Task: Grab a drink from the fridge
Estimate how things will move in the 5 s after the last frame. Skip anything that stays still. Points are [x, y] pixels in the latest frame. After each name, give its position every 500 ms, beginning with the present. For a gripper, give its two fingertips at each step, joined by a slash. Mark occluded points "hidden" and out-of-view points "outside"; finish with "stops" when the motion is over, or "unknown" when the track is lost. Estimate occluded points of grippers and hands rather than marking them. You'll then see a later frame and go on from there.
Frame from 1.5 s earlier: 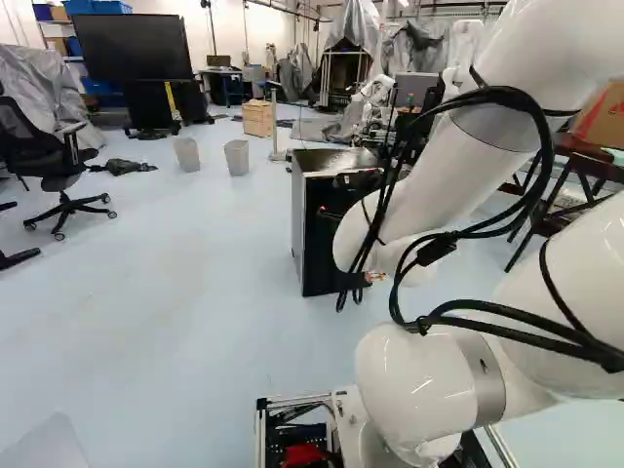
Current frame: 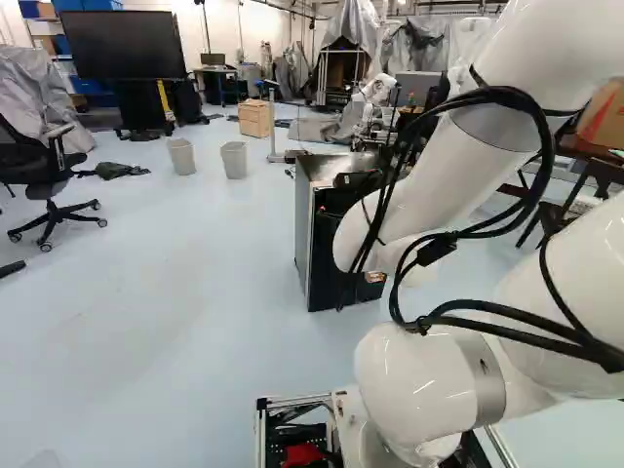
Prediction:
black mini fridge door: [353, 247] [356, 251] [360, 253] stops
robot's right gripper: [323, 210]/[365, 208] [323, 210]/[365, 208] [323, 210]/[365, 208] [323, 210]/[365, 208] [322, 210]/[364, 209] [322, 204]/[365, 207] [323, 195]/[366, 201] [321, 191]/[364, 200] [318, 193]/[360, 205] [313, 202]/[355, 215] [308, 211]/[349, 224]

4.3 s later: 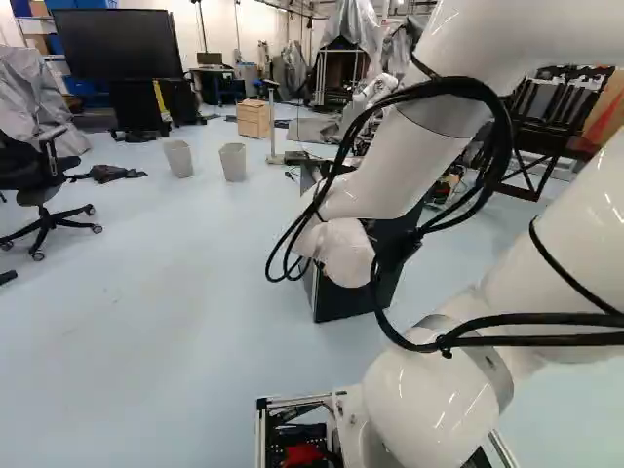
robot's right gripper: [315, 197]/[358, 210] [310, 208]/[351, 221] [304, 214]/[344, 226] [297, 213]/[336, 225] [292, 204]/[329, 219] [295, 198]/[329, 216] [301, 196]/[333, 216] [305, 201]/[335, 221] [304, 209]/[334, 228] [306, 208]/[335, 227] [310, 207]/[339, 227]

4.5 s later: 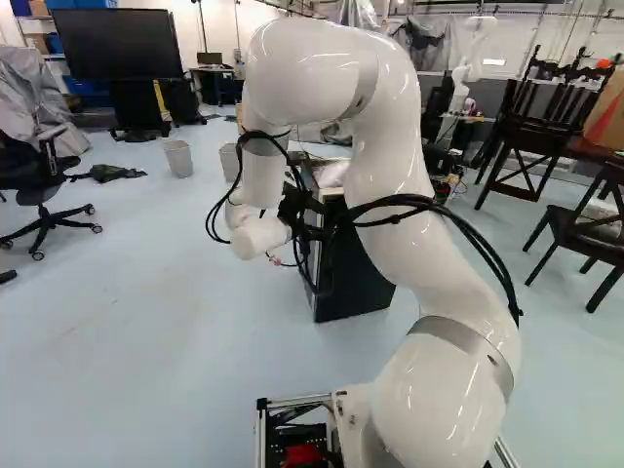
robot's right gripper: [306, 208]/[335, 227] [310, 207]/[339, 227] [315, 206]/[343, 226] [316, 207]/[344, 226] [315, 208]/[345, 223] [316, 207]/[346, 221] [318, 204]/[348, 219] [320, 202]/[350, 216] [320, 201]/[350, 215] [323, 200]/[353, 215] [326, 201]/[356, 216]

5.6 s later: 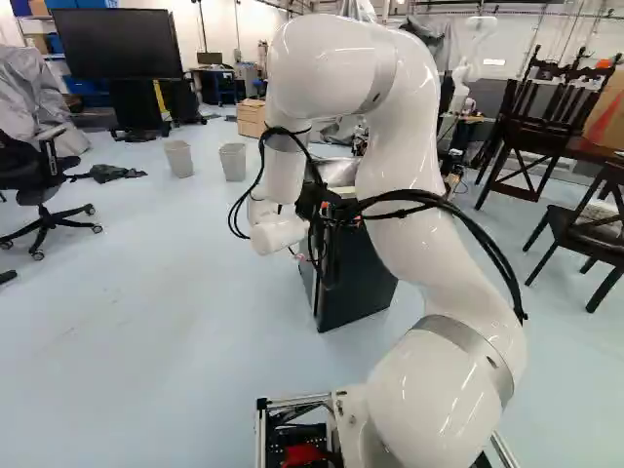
black mini fridge door: [365, 261] [367, 265] [369, 269] [371, 273] [377, 279] [386, 286] [395, 291] [403, 292] [411, 294] [419, 294] [425, 294]
robot's right gripper: [328, 204]/[359, 219] [334, 209]/[366, 223] [342, 215]/[376, 230] [351, 223]/[388, 237] [362, 231]/[401, 246] [378, 238]/[420, 254] [396, 245]/[441, 263] [418, 253]/[465, 274] [440, 259]/[487, 286] [450, 258]/[493, 287] [459, 256]/[499, 288]

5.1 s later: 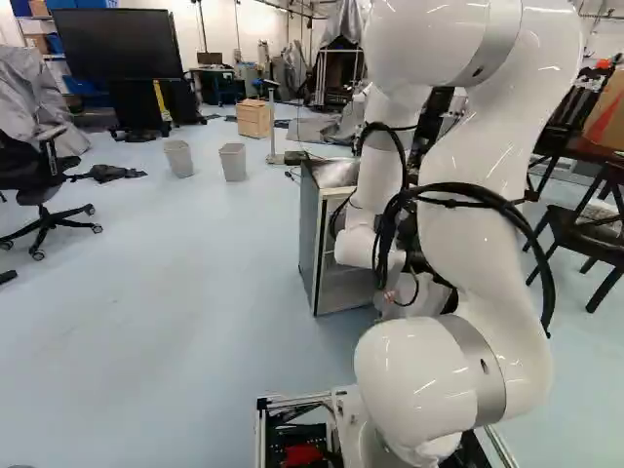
black mini fridge door: [426, 294] [432, 294] [437, 293] [441, 291] stops
robot's right gripper: [461, 255]/[500, 288] [473, 253]/[506, 287] [484, 251]/[513, 286] [495, 250]/[519, 285] [506, 249]/[526, 284] [510, 249]/[529, 285] [492, 243]/[524, 276] [461, 233]/[505, 259] [428, 227]/[475, 244] [401, 219]/[446, 229] [381, 215]/[423, 226]

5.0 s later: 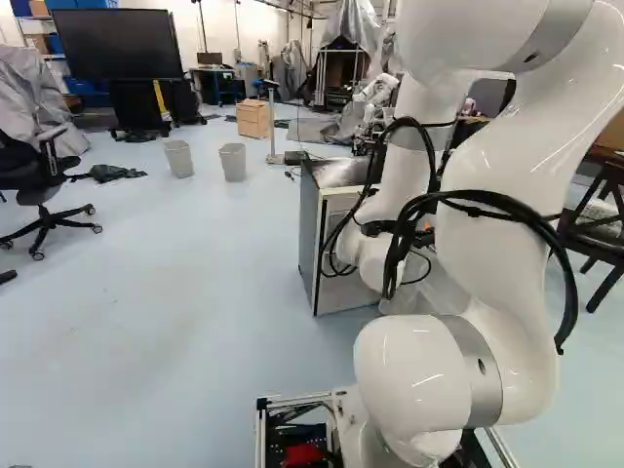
robot's right gripper: [381, 215]/[423, 226] [381, 212]/[421, 229] [380, 215]/[420, 232] [382, 223]/[421, 241] [388, 227]/[428, 245] [396, 227]/[436, 246] [402, 236]/[442, 257] [408, 245]/[448, 266] [416, 247]/[457, 270] [418, 244]/[458, 268] [419, 241]/[457, 266]

